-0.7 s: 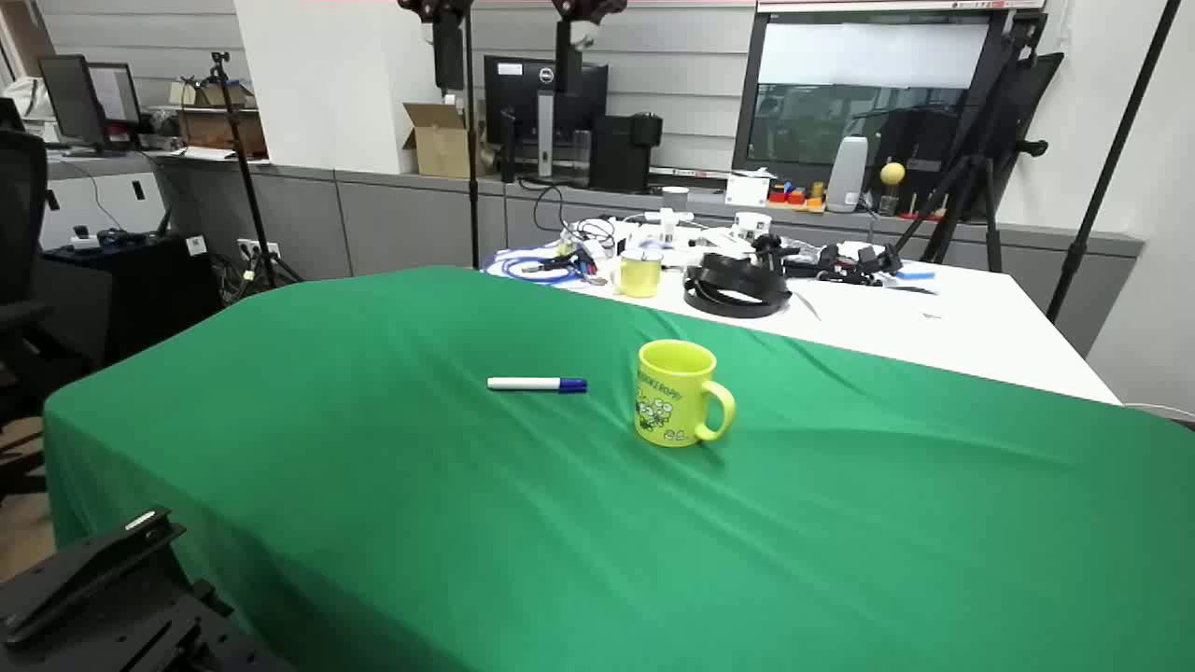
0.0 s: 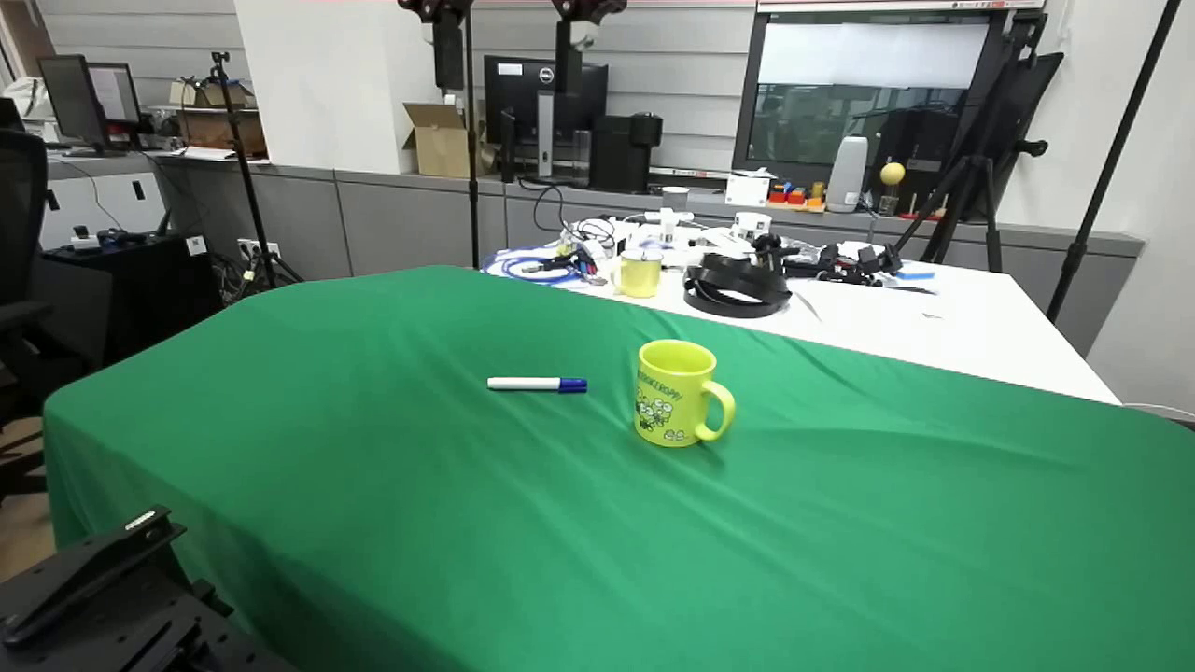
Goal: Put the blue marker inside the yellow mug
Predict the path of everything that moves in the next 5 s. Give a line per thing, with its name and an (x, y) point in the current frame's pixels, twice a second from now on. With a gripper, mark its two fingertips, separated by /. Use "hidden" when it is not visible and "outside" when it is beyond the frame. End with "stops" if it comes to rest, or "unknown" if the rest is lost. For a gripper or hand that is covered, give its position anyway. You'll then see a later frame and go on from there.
black robot gripper: (450, 88)/(566, 91) (470, 96)/(580, 101) (493, 142)/(577, 152) (504, 214)/(548, 230) (505, 231)/(537, 248) (509, 252)/(535, 273) (506, 295)/(524, 321) (504, 338)/(513, 367) (507, 363)/(513, 384) (511, 387)/(513, 401) (526, 381)/(527, 391)

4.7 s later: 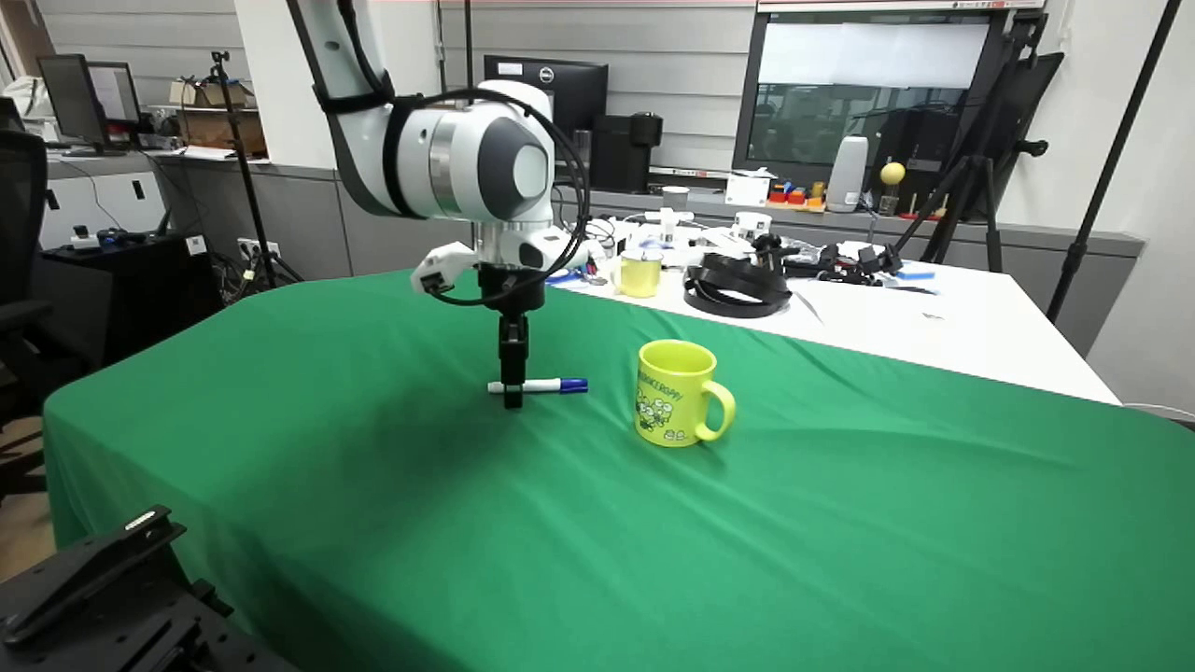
white marker with blue cap: (538, 386) (559, 367) (580, 348) (601, 329) (632, 313) (663, 296) (690, 285) (694, 310) (678, 317) (668, 332) (665, 358)
black robot gripper: (512, 396)/(513, 407) (533, 373)/(534, 383) (554, 351)/(554, 360) (575, 329)/(575, 336) (605, 301)/(607, 309) (635, 273)/(639, 281) (662, 251)/(668, 260) (669, 271)/(679, 281) (658, 282)/(665, 290) (645, 295)/(654, 303) (623, 294)/(640, 306)

